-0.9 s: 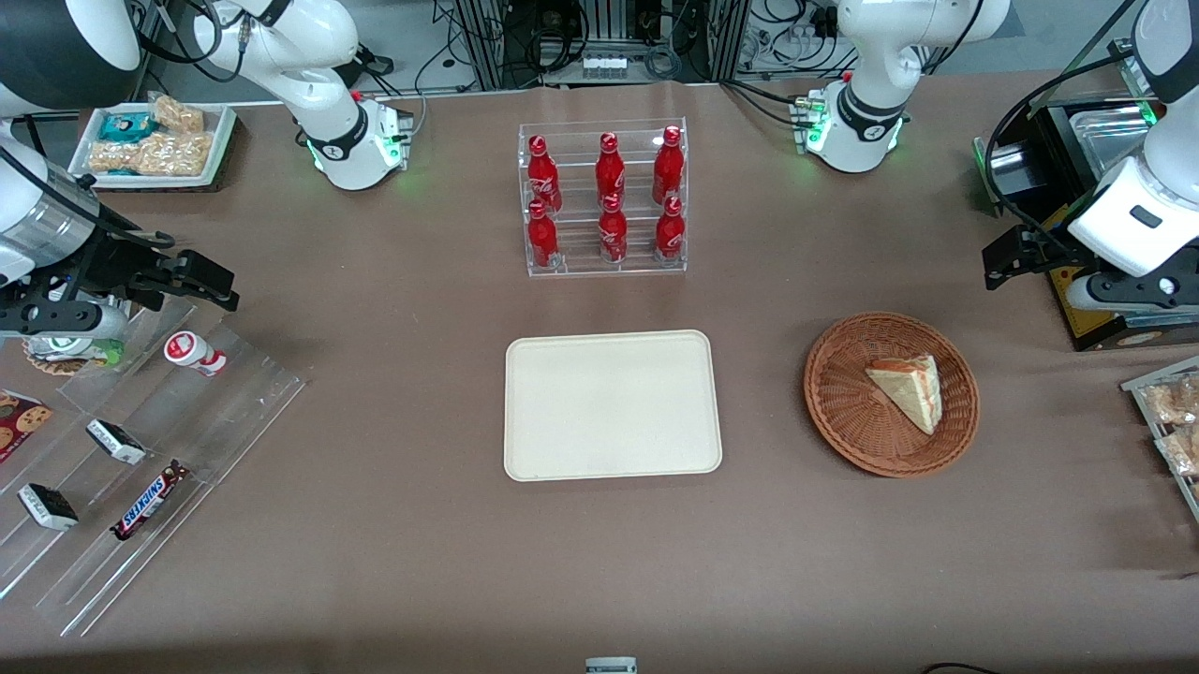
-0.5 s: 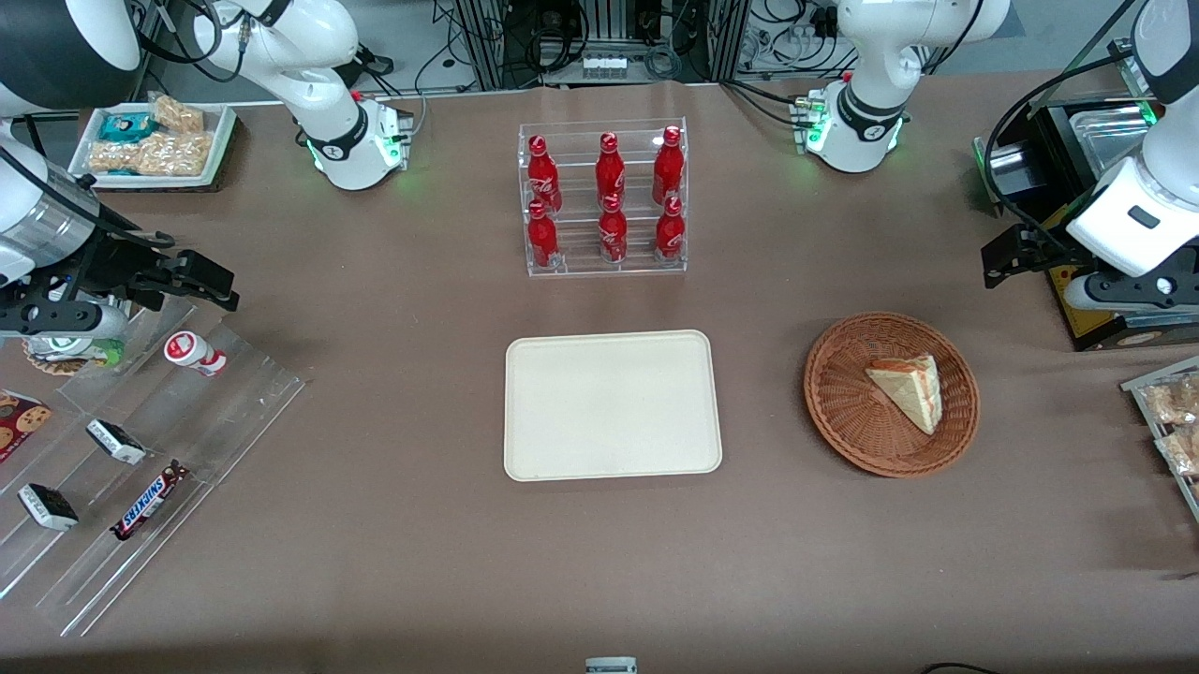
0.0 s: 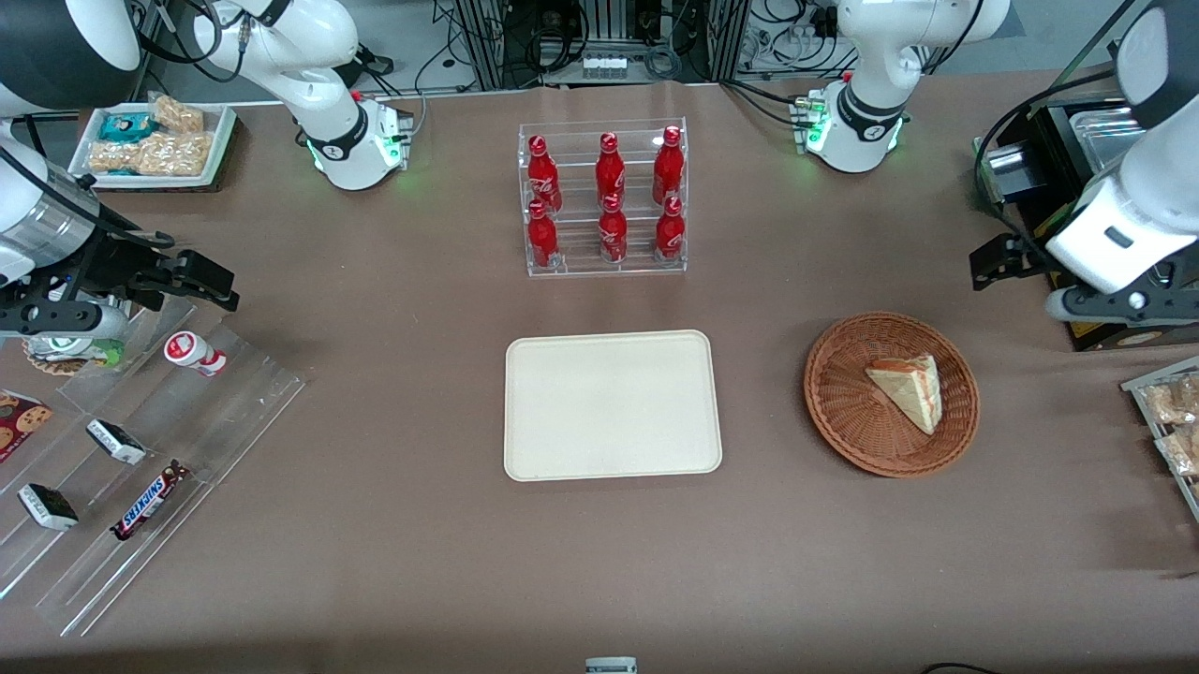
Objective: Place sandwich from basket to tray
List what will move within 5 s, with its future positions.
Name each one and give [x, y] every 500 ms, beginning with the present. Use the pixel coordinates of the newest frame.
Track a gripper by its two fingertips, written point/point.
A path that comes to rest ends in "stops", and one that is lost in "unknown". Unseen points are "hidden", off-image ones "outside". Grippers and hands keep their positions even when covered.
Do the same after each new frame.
triangular sandwich: [911, 389] [911, 389] [911, 389] [911, 389] [911, 389] [900, 392] [821, 399] [713, 408] [632, 411] [607, 408] [607, 408]
gripper: [977, 284]/[1054, 286] [928, 332]/[993, 334] [911, 356]/[966, 347] [912, 379]/[951, 348] [901, 390]/[928, 362] [909, 387]/[920, 376] [824, 380]/[833, 374] [702, 385]/[711, 383] [625, 390]/[633, 390] [606, 387]/[616, 386] [603, 391]/[652, 386]

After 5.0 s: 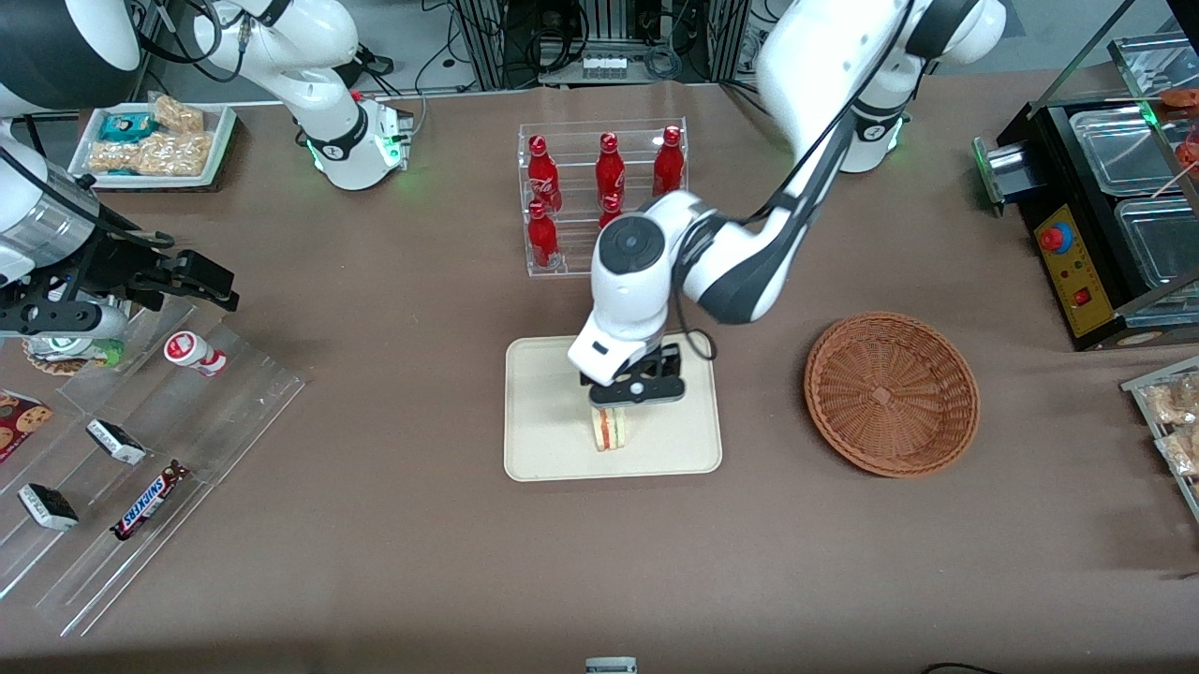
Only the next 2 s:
gripper: [605, 389]/[656, 384] [725, 389]/[788, 372] [865, 376]/[931, 367] [945, 307]/[1015, 310] [1025, 268]/[1106, 277]

